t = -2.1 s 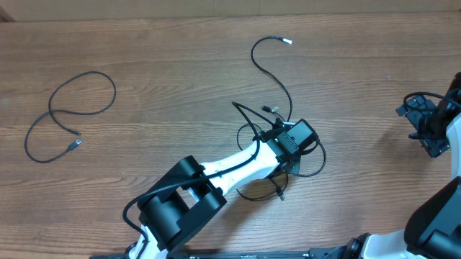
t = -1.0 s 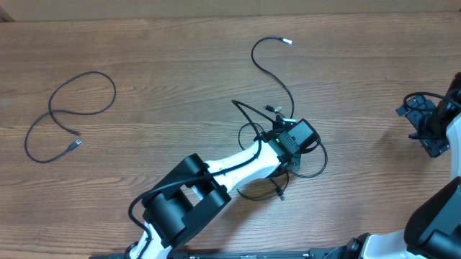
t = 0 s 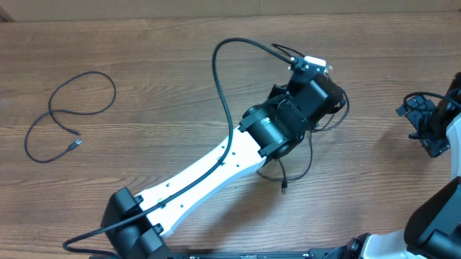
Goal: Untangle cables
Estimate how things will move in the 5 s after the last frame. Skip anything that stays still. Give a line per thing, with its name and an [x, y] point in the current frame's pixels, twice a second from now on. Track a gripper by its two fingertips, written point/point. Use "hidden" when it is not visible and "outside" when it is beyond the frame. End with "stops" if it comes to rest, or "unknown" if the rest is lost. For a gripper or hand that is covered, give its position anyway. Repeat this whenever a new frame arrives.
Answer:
black cable with silver plugs: [301, 104] [295, 112] [283, 127] stops
robot's left gripper: [296, 90]/[296, 90] [279, 99]/[280, 99] [249, 100]/[255, 104] [256, 114]/[277, 127] [272, 114]/[286, 125] [277, 125]/[277, 125] [267, 97]/[276, 102] [260, 124]/[271, 128] [260, 138]/[271, 139] [270, 141]/[279, 142] [266, 150]/[276, 150]

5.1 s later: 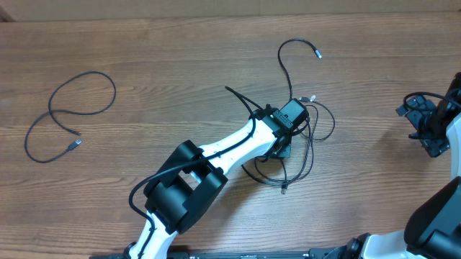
black cable with silver plugs: [284, 127] [284, 127] [279, 117] [273, 107] [257, 89] [251, 85] [249, 88] [247, 89] [241, 98] [233, 112] [232, 112]
robot's left gripper: [266, 150]/[276, 151] [267, 150]/[273, 150] [268, 150]/[269, 150] [256, 113]/[257, 113] [217, 80]/[218, 80] [198, 80]/[198, 80] [199, 98]/[211, 93] [207, 129]/[219, 124] [198, 146]/[202, 144] [162, 168]/[165, 166] [151, 171]/[155, 168]

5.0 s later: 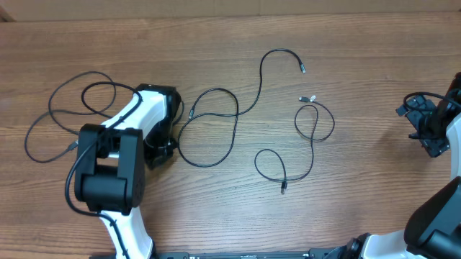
black cable with silver plugs: [232, 112] [232, 112] [230, 115] [219, 125] [201, 140] [200, 140] [200, 140] [202, 135] [211, 118] [221, 105] [223, 107]
robot's left gripper: [151, 171]/[155, 168] [175, 161]/[184, 157] [176, 159]/[184, 154] [153, 182]/[161, 177] [137, 185]/[143, 181] [165, 132]/[165, 132] [206, 136]/[218, 135] [215, 138]/[219, 138] [234, 87]/[234, 87] [247, 89]/[256, 91] [236, 98]/[254, 103]

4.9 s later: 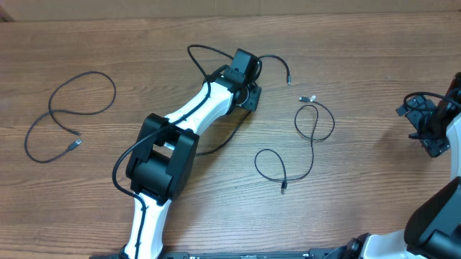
black cable with silver plugs: [223, 106] [221, 109] [216, 114] [200, 135] [198, 135] [198, 135] [198, 135] [198, 135] [199, 134] [201, 133] [202, 132]
robot's left gripper: [239, 95]/[255, 98] [236, 102]/[249, 105] [232, 116]/[232, 116] [210, 138]/[213, 139] [196, 129]/[210, 130] [201, 129]/[219, 131] [207, 131]/[223, 133] [212, 126]/[222, 128] [211, 125]/[223, 126] [214, 115]/[222, 114] [214, 109]/[222, 109]

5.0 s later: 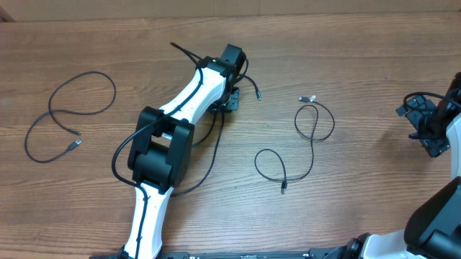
robot's left gripper: [214, 108]/[222, 108] [214, 100]/[221, 100] [220, 103]/[221, 103] [215, 103]/[228, 103] [214, 95]/[222, 95] [214, 99]/[221, 99] [229, 89]/[230, 88] [219, 93]/[228, 93] [212, 96]/[224, 95] [216, 97]/[225, 96] [221, 97]/[222, 97]

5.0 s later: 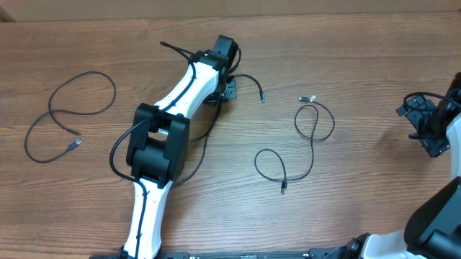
black cable with silver plugs: [202, 127] [206, 122] [205, 121] [159, 93] [110, 81] [72, 94] [70, 106] [86, 111] stops
robot's left gripper: [221, 97]/[222, 97] [225, 97]/[228, 97] [225, 99]/[225, 99] [187, 56]/[187, 56] [113, 54]/[113, 54] [72, 77]/[73, 77] [62, 83]/[62, 83] [60, 84]/[69, 80] [89, 82]/[90, 82] [145, 91]/[146, 91] [129, 100]/[131, 100]

